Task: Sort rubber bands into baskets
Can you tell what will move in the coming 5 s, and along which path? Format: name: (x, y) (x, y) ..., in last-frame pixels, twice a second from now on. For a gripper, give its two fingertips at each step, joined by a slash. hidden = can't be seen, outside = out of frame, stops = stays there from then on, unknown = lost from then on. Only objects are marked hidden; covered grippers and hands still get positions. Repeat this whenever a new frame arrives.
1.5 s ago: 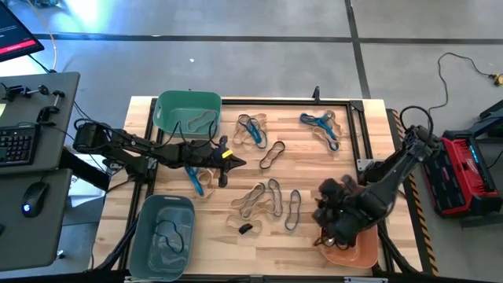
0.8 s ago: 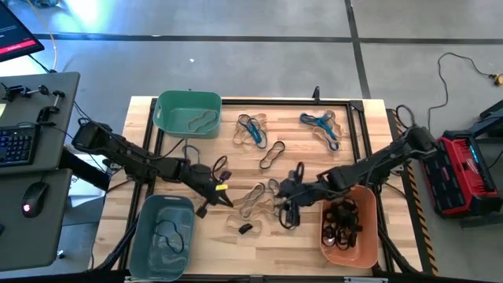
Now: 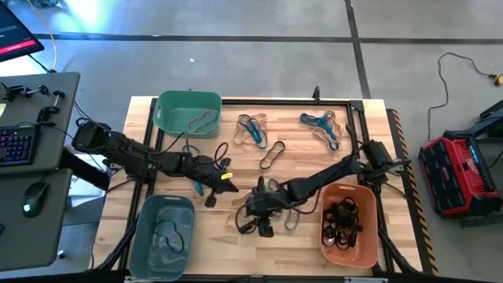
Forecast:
robot's right gripper: (248, 225)/(247, 217) (251, 229)/(250, 221) (252, 226)/(252, 219) (250, 231)/(247, 222) (249, 230)/(247, 223) (248, 226)/(248, 225) (271, 218)/(271, 218) (332, 205)/(332, 205) (342, 224)/(342, 224) (350, 225)/(353, 221) (345, 233)/(345, 232)

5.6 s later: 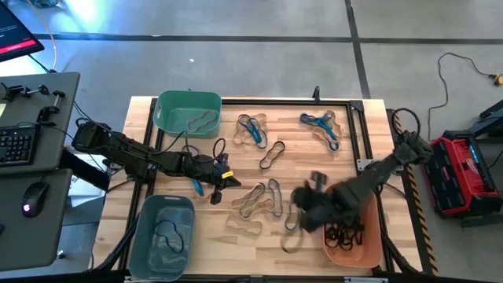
black rubber band: (272, 155) (272, 155) (272, 155) (272, 155) (277, 157) (296, 176) (331, 211) (340, 220) stops
robot's right gripper: (299, 198)/(299, 198) (280, 165)/(280, 165) (283, 147)/(286, 144) (280, 145)/(284, 142) (279, 141)/(279, 141) (291, 167)/(291, 167) (335, 191)/(335, 191) (350, 218)/(350, 218) (355, 217)/(359, 212) (334, 191)/(338, 185) (312, 156)/(312, 155)

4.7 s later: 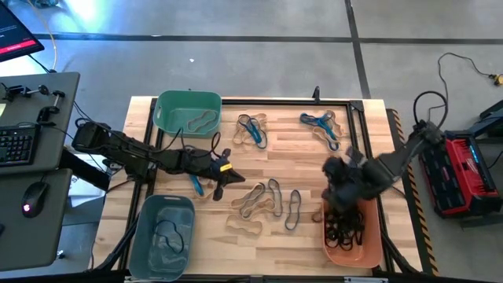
tan rubber band: (253, 134) (253, 134) (253, 134) (253, 134) (253, 134) (253, 134) (253, 134) (246, 127) (234, 117) (222, 106) (211, 112)
robot's left gripper: (245, 181)/(245, 181) (245, 178)/(245, 178) (244, 161)/(244, 161) (246, 153)/(246, 154) (247, 141)/(248, 148) (248, 142)/(248, 150) (249, 146)/(249, 147) (250, 136)/(250, 136) (244, 118)/(244, 118) (218, 97)/(218, 97) (198, 97)/(198, 97)
robot's right gripper: (327, 172)/(328, 172) (298, 148)/(298, 148) (280, 147)/(280, 147) (274, 151)/(274, 151) (272, 161)/(272, 161) stops

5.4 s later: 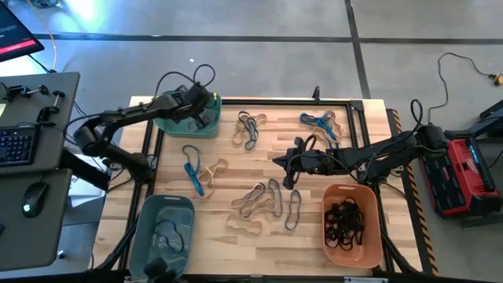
tan rubber band: (240, 130) (240, 130) (240, 130) (240, 130) (240, 130) (240, 130) hidden hidden hidden (248, 122) (233, 110)
robot's left gripper: (197, 105)/(197, 105) (200, 107)/(202, 112) (213, 115)/(216, 121) (229, 131)/(230, 138) (233, 140)/(233, 146) (238, 140)/(237, 148) (238, 137)/(238, 145) (238, 139)/(238, 146) (237, 145)/(237, 145) (243, 127)/(243, 127) (236, 104)/(236, 104)

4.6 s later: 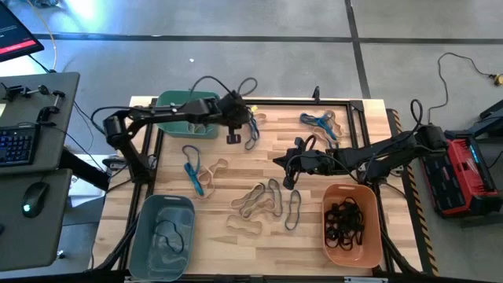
tan rubber band: (248, 122) (230, 106) (212, 91) (211, 92) (214, 100) (209, 111) hidden (209, 111) stops
robot's left gripper: (244, 122)/(244, 122) (230, 98)/(230, 98) (196, 87)/(196, 87) (199, 103)/(199, 103) (200, 107)/(200, 109) (204, 105)/(206, 111) (217, 132)/(217, 138) (213, 159)/(211, 165) (211, 168)/(208, 174) (210, 170)/(207, 175) (209, 172)/(208, 173)
robot's right gripper: (273, 161)/(273, 161) (273, 161)/(273, 161) (273, 161)/(273, 161) (273, 161)/(273, 161) (271, 165)/(271, 165) (263, 169)/(263, 169) (260, 170)/(260, 170) stops

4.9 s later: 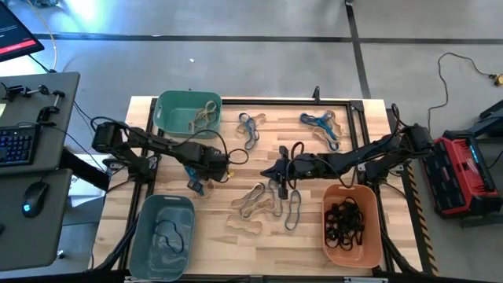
tan rubber band: (204, 182) (206, 176) (207, 169) (207, 160) (200, 145) (194, 130) (188, 118) (188, 120) (189, 121) (189, 121) hidden
robot's left gripper: (209, 173)/(208, 174) (213, 163)/(213, 163) (214, 150)/(214, 150) (212, 143)/(212, 143) (202, 118)/(202, 118) (185, 107)/(185, 107) (182, 113)/(182, 113) (181, 106)/(181, 107) (183, 100)/(186, 106) (202, 112)/(203, 120) (216, 136)/(215, 144)

